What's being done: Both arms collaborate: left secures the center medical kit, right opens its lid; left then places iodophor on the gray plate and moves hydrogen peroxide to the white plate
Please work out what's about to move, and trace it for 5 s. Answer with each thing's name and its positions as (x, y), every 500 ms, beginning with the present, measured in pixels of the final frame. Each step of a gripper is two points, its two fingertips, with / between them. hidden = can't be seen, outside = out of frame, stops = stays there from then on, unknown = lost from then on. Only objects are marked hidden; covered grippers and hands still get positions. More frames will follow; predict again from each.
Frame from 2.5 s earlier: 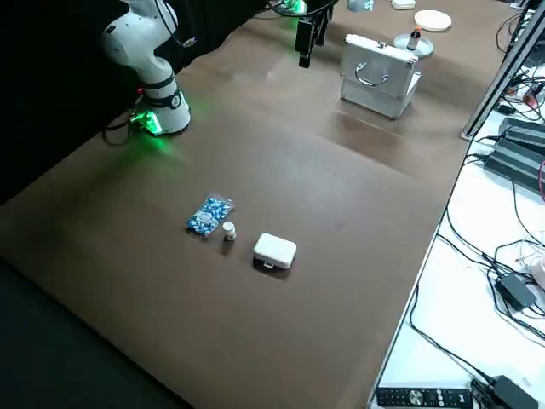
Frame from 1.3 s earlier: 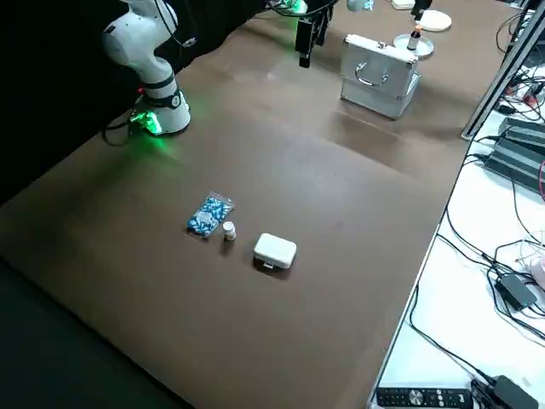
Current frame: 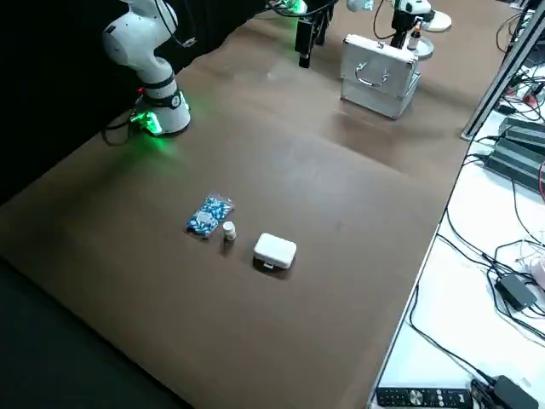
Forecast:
white bottle with teal band: hidden hidden hidden hidden hidden hidden hidden hidden hidden (429, 47) (445, 24)
left gripper: (304, 66)/(319, 44) (304, 66)/(320, 44) (305, 66)/(320, 44) (305, 66)/(320, 44) (306, 66)/(321, 45) (308, 66)/(322, 45) (310, 65)/(325, 43) (312, 62)/(327, 41) stops
right gripper: (387, 59)/(394, 63) (384, 63)/(394, 68) (380, 67)/(394, 73) (379, 70)/(393, 76) (381, 71)/(391, 76) (383, 72)/(390, 76) (384, 69)/(391, 73) (385, 65)/(392, 69) (396, 57)/(402, 58) (410, 47)/(415, 44) outside

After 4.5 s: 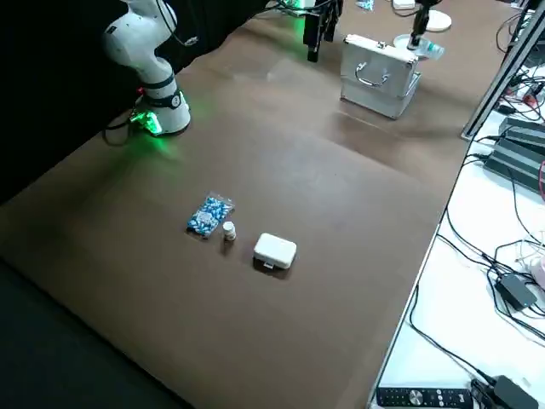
white bottle with teal band: (427, 49) (444, 26) (461, 3) hidden hidden hidden (449, 1) (445, 4) (440, 7) (437, 10) (436, 11)

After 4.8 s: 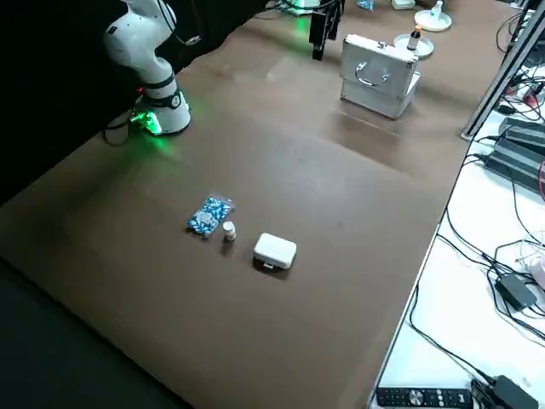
left gripper: (317, 59)/(332, 39) (317, 59)/(332, 39) (317, 59)/(332, 40) (317, 60)/(331, 40) (316, 60)/(331, 40) (312, 61)/(329, 41) stops

